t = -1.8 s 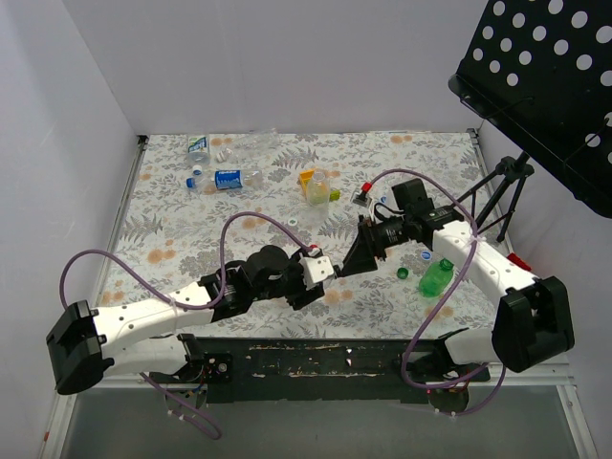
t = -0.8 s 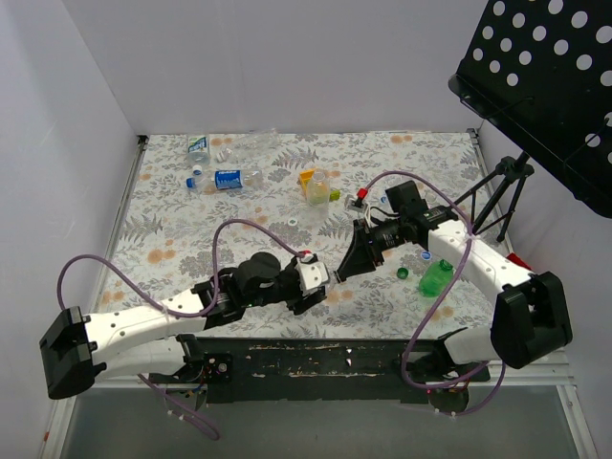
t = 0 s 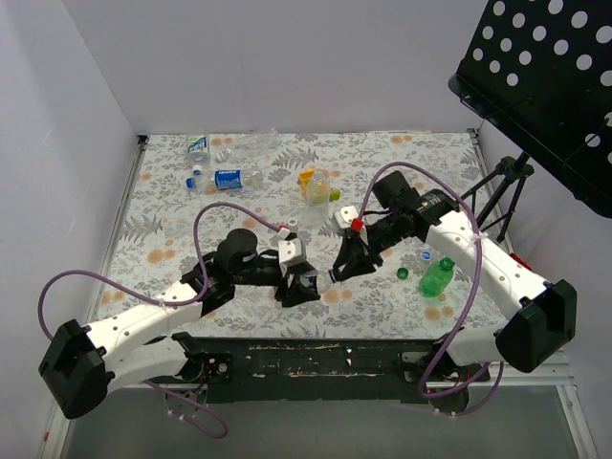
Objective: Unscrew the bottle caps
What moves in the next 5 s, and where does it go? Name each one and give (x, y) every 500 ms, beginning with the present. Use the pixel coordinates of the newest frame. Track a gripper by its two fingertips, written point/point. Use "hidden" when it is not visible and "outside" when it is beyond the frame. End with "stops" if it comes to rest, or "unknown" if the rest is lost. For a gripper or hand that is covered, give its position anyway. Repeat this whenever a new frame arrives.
small clear bottle with dark label: (307, 282) (301, 279) (304, 277) (309, 275) (312, 273) (314, 272) (312, 276) (309, 281) (306, 276) stops
black bottle cap: (334, 275) (327, 271) (330, 269) (335, 266) (338, 264) (340, 263) (339, 267) (335, 275) (331, 268) (331, 265) (334, 264)
robot's left gripper: (317, 275)/(320, 296) (306, 268)/(312, 289) (309, 268)/(316, 290) (314, 265)/(321, 287) (320, 263)/(327, 285) (320, 261)/(328, 283) (320, 265)/(328, 287) (318, 274)/(320, 295) (317, 272)/(320, 292) (310, 264)/(316, 286) (311, 262)/(318, 284)
robot's right gripper: (338, 277)/(334, 268) (350, 265)/(347, 241) (349, 267)/(349, 249) (344, 269)/(345, 259) (340, 263)/(342, 258) (339, 264)/(341, 262) (341, 267)/(341, 265) (339, 277)/(336, 270) (342, 280)/(337, 264) (346, 264)/(344, 243) (340, 260)/(343, 249)

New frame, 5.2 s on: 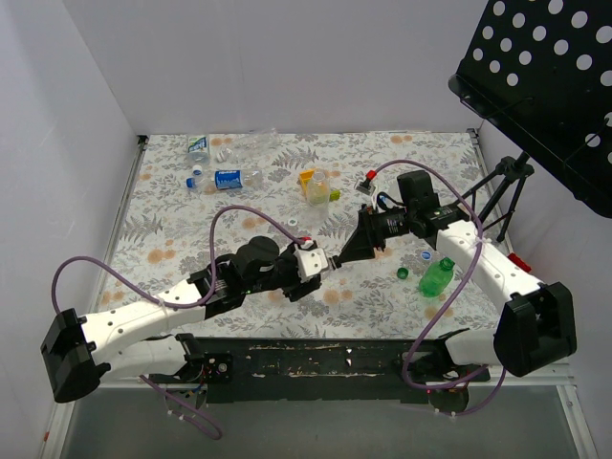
black bottle cap: (336, 261) (338, 259) (337, 262) (334, 268) (331, 269) (325, 262) (325, 259) (332, 260) (335, 260) (332, 269) (329, 273)
robot's left gripper: (314, 261)/(321, 283) (317, 260)/(325, 282) (318, 257)/(325, 279) (314, 267)/(319, 288) (315, 270)/(318, 290) (307, 263)/(312, 284) (299, 257)/(306, 277) (310, 260)/(316, 281) (316, 259)/(322, 281) (314, 264)/(319, 286) (314, 275)/(314, 296)
robot's right gripper: (338, 258)/(341, 250) (336, 258)/(339, 253) (338, 257)/(339, 257) (335, 269)/(333, 263) (337, 272)/(334, 265) (340, 271)/(336, 251) (343, 270)/(343, 251) (337, 264)/(341, 259) (335, 259)/(337, 259) (334, 266)/(334, 263) (335, 279)/(331, 269)

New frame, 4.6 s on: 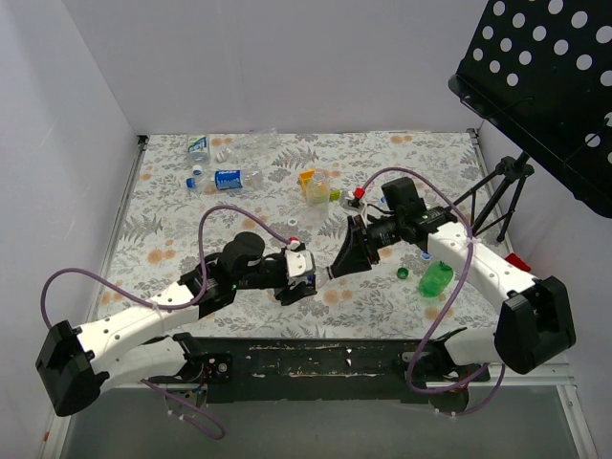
small clear bottle with dark label: (305, 277) (304, 278) (302, 279) (298, 275) (293, 269) (281, 261) (274, 257) stops
black bottle cap: (331, 273) (329, 273) (327, 273) (337, 265) (350, 261) (355, 259) (353, 256) (348, 251) (341, 246) (337, 243) (330, 243)
robot's left gripper: (313, 268)/(317, 290) (314, 274)/(314, 296) (311, 271)/(313, 292) (306, 262)/(311, 283) (293, 261)/(301, 282) (280, 248)/(292, 267) (272, 247)/(286, 265) stops
robot's right gripper: (333, 273)/(332, 267) (336, 279)/(331, 269) (333, 276)/(330, 266) (336, 268)/(335, 255) (341, 262)/(344, 247) (361, 267)/(366, 249) (366, 266)/(370, 252) (363, 259)/(364, 256) (349, 252)/(351, 243) (341, 256)/(342, 249) (340, 250)/(340, 250)

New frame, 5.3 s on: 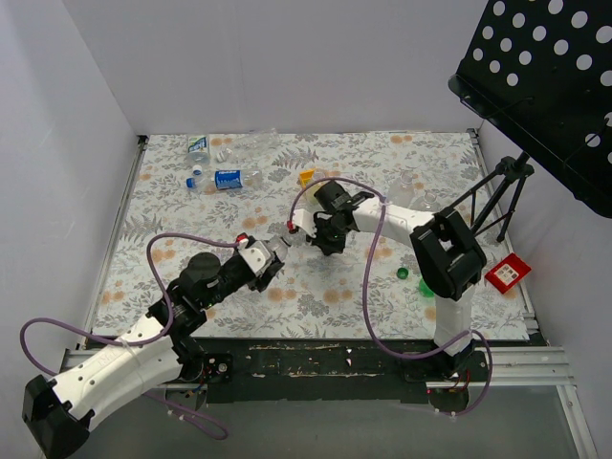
small clear bottle with dark label: (273, 253) (271, 251) (268, 248) (265, 245) (278, 240) (290, 237) (296, 235) (302, 228) (302, 216) (307, 213) (314, 217)
black bottle cap: (318, 245) (301, 233) (295, 227) (295, 227) hidden hidden hidden hidden hidden hidden hidden
robot's left gripper: (270, 243)/(283, 261) (266, 241)/(280, 259) (264, 239)/(279, 257) (264, 236)/(280, 254) (287, 230)/(301, 247) (290, 224)/(302, 240) (296, 223)/(309, 236) (300, 219)/(315, 227) (301, 208)/(317, 213) (304, 204)/(320, 207) (283, 202)/(310, 207)
robot's right gripper: (325, 254)/(325, 254) (295, 233)/(295, 233) (290, 235)/(291, 225) (312, 270)/(309, 251) (326, 275)/(320, 253) (323, 259)/(318, 239) (316, 244)/(316, 231) (312, 248)/(312, 237) (304, 252)/(306, 243) (300, 246)/(301, 242) (305, 254)/(306, 244)

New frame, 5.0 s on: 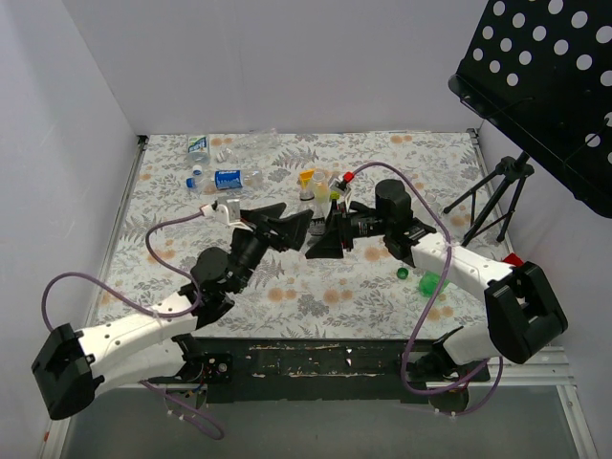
small clear bottle with dark label: (314, 217) (313, 235) (314, 236) (312, 234) (305, 228) (286, 211) (288, 195) stops
robot's left gripper: (284, 202)/(310, 208) (294, 195)/(317, 199) (302, 212)/(318, 215) (306, 209)/(314, 211) (296, 204)/(305, 207) (274, 190)/(285, 193) (280, 180)/(291, 183) (279, 167)/(290, 169) (284, 172)/(294, 175) (275, 172)/(301, 178) (256, 160)/(290, 164)
robot's right gripper: (305, 253)/(306, 244) (310, 262)/(311, 251) (310, 263)/(312, 251) (310, 264)/(312, 253) (311, 263)/(314, 246) (345, 258)/(347, 228) (353, 264)/(353, 232) (354, 266)/(353, 233) stops

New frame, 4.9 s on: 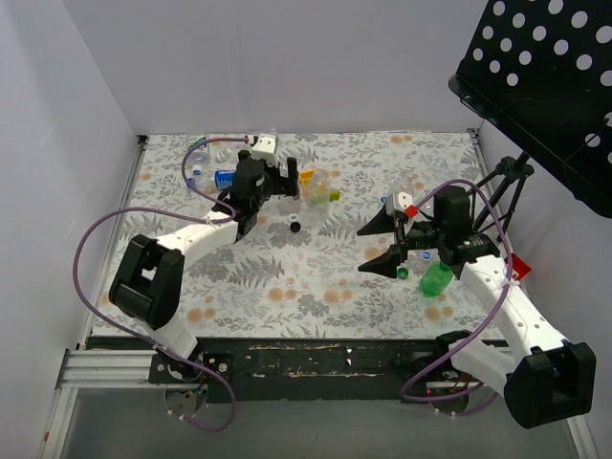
robot's left gripper: (264, 167)/(296, 172) (223, 163)/(255, 158) (215, 185)/(242, 175) (217, 193)/(241, 179) (217, 197)/(239, 180) (217, 199)/(237, 180) (218, 202)/(237, 182) (215, 194)/(231, 169) (213, 197)/(223, 167) stops

